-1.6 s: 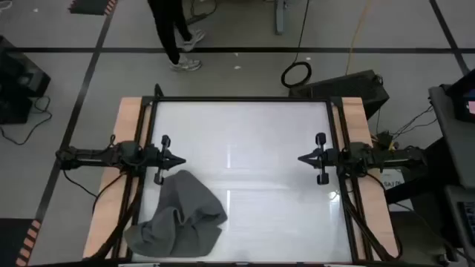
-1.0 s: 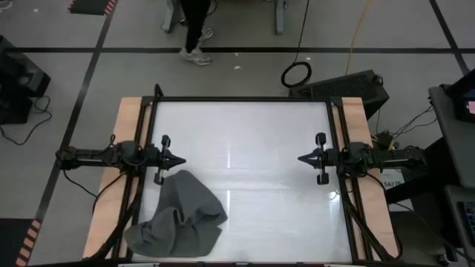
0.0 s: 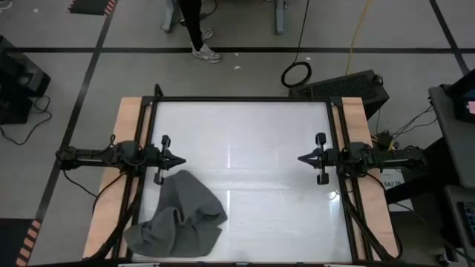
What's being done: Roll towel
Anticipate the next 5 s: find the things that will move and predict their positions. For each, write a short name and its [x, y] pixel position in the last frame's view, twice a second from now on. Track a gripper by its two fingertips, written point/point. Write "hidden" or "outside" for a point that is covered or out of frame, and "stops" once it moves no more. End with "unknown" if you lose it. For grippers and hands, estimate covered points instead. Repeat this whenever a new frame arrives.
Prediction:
robot's right gripper: [298, 158]/[298, 158] [298, 158]/[298, 158] [298, 158]/[298, 158] [298, 158]/[298, 158] [298, 158]/[298, 158] [298, 158]/[298, 158] [298, 158]/[298, 158] [298, 158]/[298, 158] [299, 152]/[299, 152] [309, 139]/[309, 139] [300, 135]/[300, 135]

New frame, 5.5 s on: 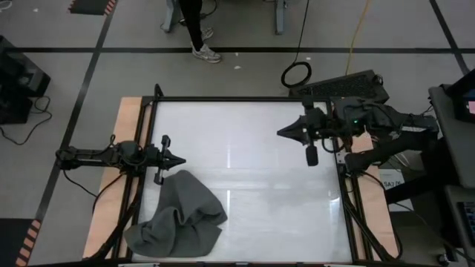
grey towel: [180, 220] [180, 220] [180, 220] [180, 220] [180, 220] [180, 220] [180, 220] [180, 220] [180, 220] [181, 219] [194, 214]
robot's left gripper: [186, 162]/[186, 162] [186, 162]/[186, 162] [180, 152]/[180, 152] [178, 121]/[178, 121] [200, 107]/[200, 107] [209, 129]/[209, 129] [191, 135]/[191, 135] [189, 139]/[189, 139] [186, 141]/[186, 141] stops
robot's right gripper: [277, 134]/[277, 134] [262, 151]/[262, 151] [259, 155]/[259, 155] [261, 140]/[261, 140] [268, 130]/[268, 130] [252, 145]/[252, 145] [226, 186]/[226, 186] [209, 203]/[214, 196] [193, 206]/[198, 195] [201, 206]/[202, 205] [213, 194]/[213, 194]

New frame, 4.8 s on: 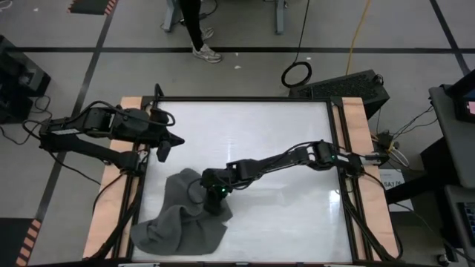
grey towel: [185, 217] [208, 210] [238, 181] [260, 154] [253, 135] [248, 143] [249, 149] [248, 150] [242, 150] [230, 157] [219, 168]
robot's left gripper: [184, 141]/[184, 141] [179, 139]/[179, 140] [188, 133]/[189, 134] [218, 120]/[223, 124] [233, 111]/[236, 115] [207, 112]/[209, 116] [206, 124]/[209, 131] [228, 135]/[232, 146] [234, 130]/[234, 130] [218, 141]/[218, 141] [217, 143]/[217, 143]
robot's right gripper: [208, 200]/[208, 200] [226, 170]/[226, 170] [243, 136]/[243, 136] [258, 115]/[258, 115] [254, 93]/[254, 93] [253, 106]/[253, 106] [255, 114]/[255, 114] [255, 114]/[255, 114] [264, 120]/[264, 120] [269, 136]/[272, 132] [255, 155]/[260, 145]

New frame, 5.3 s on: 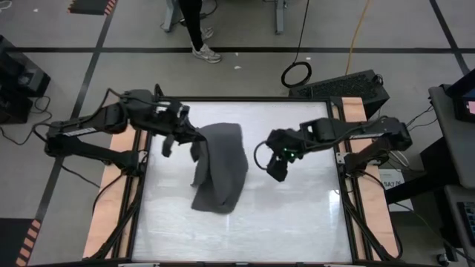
grey towel: [221, 168] [211, 169] [214, 170] [215, 171] [226, 173] [224, 175] [220, 170] [226, 159] stops
robot's left gripper: [206, 137]/[206, 137] [202, 132]/[202, 132] [216, 139]/[216, 139] [221, 145]/[221, 146] [217, 143]/[217, 144] [211, 142]/[211, 143] [211, 142]/[210, 143] [210, 140]/[210, 141] [206, 144]/[206, 149] [191, 127]/[192, 131] [196, 110]/[199, 118]
robot's right gripper: [268, 166]/[273, 156] [266, 171]/[270, 163] [277, 153]/[280, 147] [254, 141]/[255, 135] [242, 137]/[246, 133] [232, 148]/[232, 146] [234, 137]/[234, 137] [250, 118]/[250, 118] [256, 121]/[256, 121] [258, 128]/[258, 128] [256, 124]/[256, 124]

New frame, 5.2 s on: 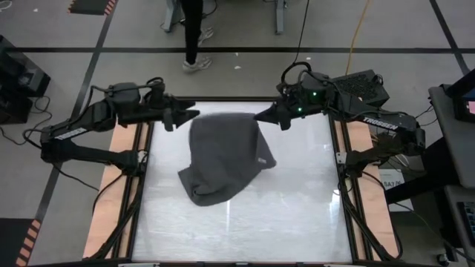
grey towel: [225, 157] [239, 149] [244, 131] [245, 127] [246, 124] [246, 123] [239, 134] [240, 138] stops
robot's left gripper: [195, 102]/[199, 111] [207, 98]/[212, 107] [242, 120]/[249, 133] [256, 129]/[264, 139] [258, 120]/[264, 127] [259, 121]/[259, 121] [223, 116]/[223, 116] [209, 126]/[209, 126] stops
robot's right gripper: [254, 118]/[254, 118] [254, 90]/[254, 90] [260, 71]/[260, 71] [260, 70]/[260, 70] [263, 68]/[263, 68] [264, 69]/[264, 69] [262, 90]/[262, 90] [267, 127]/[270, 124] [271, 160]/[272, 150] [274, 158]/[277, 148] [268, 159]/[270, 153]

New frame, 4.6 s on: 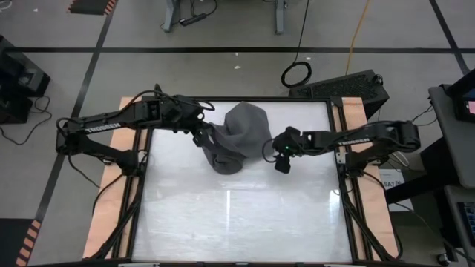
grey towel: [238, 139] [238, 139] [236, 138] [231, 136] [230, 136] [229, 136] [229, 136] [230, 137] [226, 131] [220, 114] [223, 107]
robot's left gripper: [209, 125]/[209, 125] [209, 125]/[209, 125] [211, 121]/[211, 121] [205, 99]/[205, 99] [204, 100]/[204, 100] [203, 102]/[203, 102] [203, 102]/[203, 102] [204, 102]/[204, 102] [200, 75]/[200, 75] [176, 53]/[176, 53] [149, 28]/[149, 28]
robot's right gripper: [273, 156]/[277, 146] [269, 157]/[271, 152] [267, 146]/[267, 146] [262, 143]/[264, 141] [259, 165]/[263, 154] [257, 160]/[260, 153] [259, 155]/[259, 154] [259, 142]/[259, 142] [265, 106]/[265, 106] [279, 72]/[279, 72] [303, 40]/[303, 40]

